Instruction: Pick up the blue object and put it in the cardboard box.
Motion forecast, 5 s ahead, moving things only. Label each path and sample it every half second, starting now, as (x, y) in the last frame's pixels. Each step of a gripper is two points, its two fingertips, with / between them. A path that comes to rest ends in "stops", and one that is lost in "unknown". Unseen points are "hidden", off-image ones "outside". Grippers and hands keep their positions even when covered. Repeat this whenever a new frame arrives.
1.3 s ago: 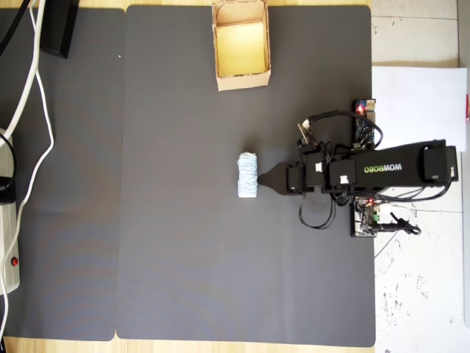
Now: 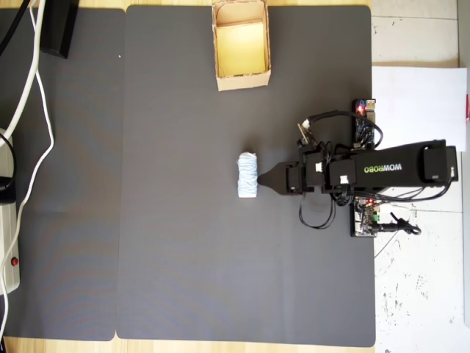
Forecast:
black robot gripper: (258, 179)/(262, 179) (258, 179)/(262, 179) (258, 179)/(262, 179) (258, 179)/(262, 179) (255, 179)/(262, 179) (249, 174)/(267, 175) (244, 171)/(263, 173) (236, 170)/(255, 172) (234, 172)/(253, 173) (233, 176)/(252, 177) (241, 176)/(259, 176)

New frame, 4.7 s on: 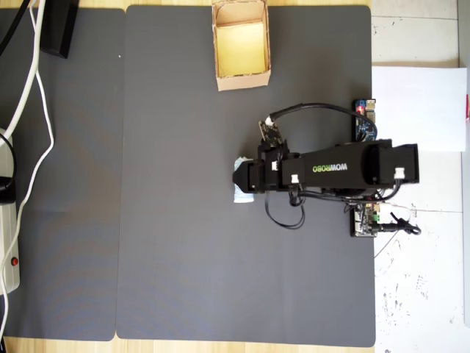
light blue spool of twine: (244, 179) (258, 176) (255, 148) (252, 119) (246, 85) (245, 44) (246, 32) (248, 39) stops
black robot gripper: (233, 178)/(251, 178) (247, 174)/(264, 175) (246, 142)/(260, 147) (245, 109)/(257, 120) (241, 71)/(251, 87) (241, 30)/(251, 53) (240, 29)/(251, 60) (237, 69)/(250, 95) (242, 125)/(257, 137) (248, 170)/(262, 171) (256, 173)/(263, 174)

